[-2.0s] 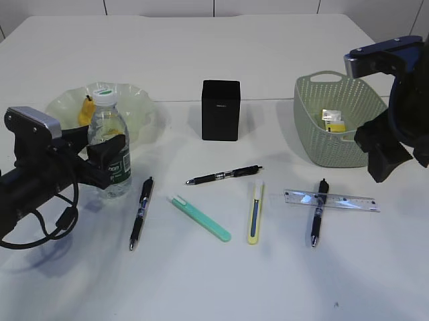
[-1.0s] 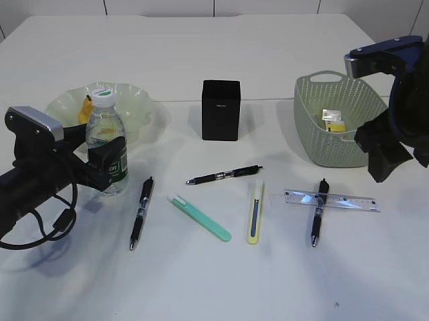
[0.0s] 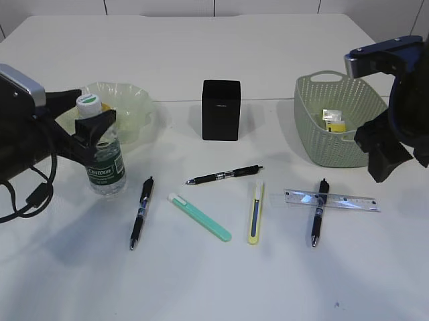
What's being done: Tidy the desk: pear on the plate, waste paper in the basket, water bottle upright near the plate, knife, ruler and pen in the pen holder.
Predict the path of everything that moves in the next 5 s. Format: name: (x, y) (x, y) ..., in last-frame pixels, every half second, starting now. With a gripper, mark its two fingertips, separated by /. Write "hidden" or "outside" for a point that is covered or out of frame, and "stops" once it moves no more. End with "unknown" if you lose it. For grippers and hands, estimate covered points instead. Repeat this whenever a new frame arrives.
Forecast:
robot's left gripper: (86, 100)/(113, 117) (68, 64)/(99, 82) (29, 36)/(65, 49) outside outside outside outside outside outside outside outside
robot's right gripper: (378, 173)/(415, 160) (378, 172)/(416, 160) (375, 161)/(413, 148) (375, 161)/(413, 149) (375, 161)/(413, 149) (375, 161)/(413, 149) (354, 163)/(393, 156) (299, 139)/(338, 138) (256, 119)/(292, 121) (245, 127)/(279, 131) (233, 150)/(267, 154)

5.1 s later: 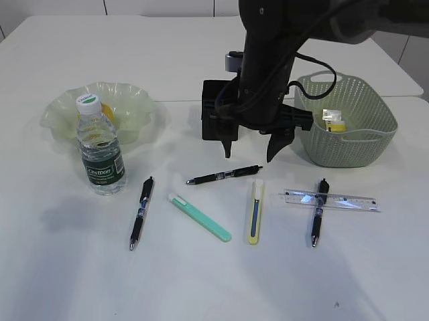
yellow utility knife: (255, 212) (255, 212) (255, 212) (255, 212) (255, 212) (255, 212) (255, 212) (254, 211) (255, 190) (257, 157) (255, 120)
robot's right gripper: (234, 150)/(268, 154) (232, 161)/(265, 164) (232, 178)/(264, 182) (239, 185)/(270, 189) (247, 181)/(278, 186) (248, 188)/(278, 194) (244, 196)/(274, 202) (251, 197)/(265, 200) (256, 198)/(264, 199) (261, 171)/(269, 171) (251, 100)/(259, 99)

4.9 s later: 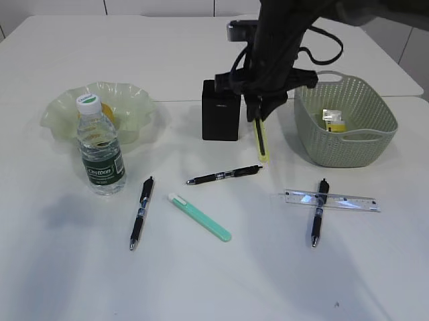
yellow utility knife: (259, 132) (241, 83) (231, 54) (227, 43) (222, 60) (221, 80) (220, 85) (217, 104) (217, 104) hidden hidden
robot's right gripper: (257, 118)/(264, 117) (235, 60)/(241, 60) (232, 35)/(239, 34) (229, 26)/(235, 25) (222, 44)/(228, 43) (220, 62)/(226, 61) (221, 66)/(229, 64) (221, 72)/(235, 69) (224, 87)/(238, 83) (201, 128)/(214, 122) (183, 157)/(196, 149)

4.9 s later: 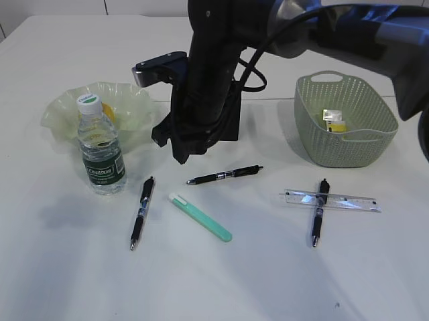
mint green utility knife: (200, 217) (200, 217) (200, 217) (200, 217) (200, 217) (200, 217) (200, 217) (201, 217) (203, 211) (210, 189) (217, 166)
robot's right gripper: (185, 152)/(198, 145) (175, 188)/(187, 178) (179, 190)/(191, 179) (183, 200)/(194, 190) (183, 203)/(195, 193) (184, 204)/(196, 194) (185, 205)/(196, 194) (186, 205)/(196, 197) (187, 206)/(195, 199) (189, 205)/(193, 201) (188, 190)/(193, 186)

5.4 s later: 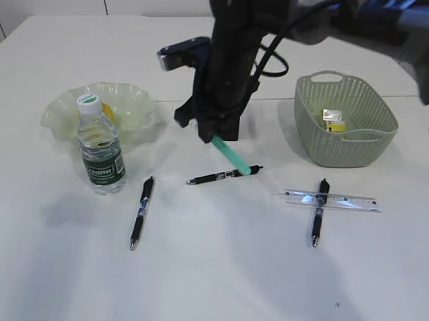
mint green utility knife: (223, 148) (252, 85) (238, 59) (226, 52) (225, 62) (224, 81) (222, 100) (222, 106) stops
robot's right gripper: (213, 132)/(218, 130) (247, 64)/(253, 63) (233, 44)/(239, 42) (228, 37)/(234, 36) (228, 50)/(234, 49) (225, 55)/(233, 55) (222, 65)/(232, 65) (224, 53)/(235, 52) (278, 34)/(293, 32) outside (340, 90)/(358, 87)

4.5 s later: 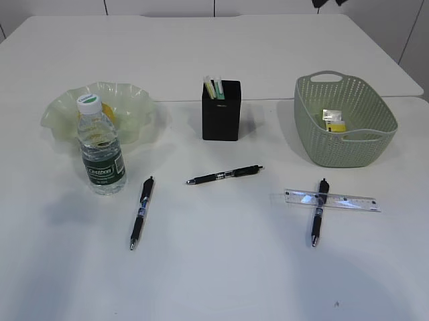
robot's right gripper: outside (341, 96)/(359, 93) (359, 165)/(375, 159) (346, 150)/(359, 142) (320, 168)/(323, 156) (299, 190)/(298, 174) (306, 193)/(304, 176) (301, 201)/(297, 181) (299, 206)/(296, 186) (299, 209)/(295, 188) (299, 211)/(295, 192)

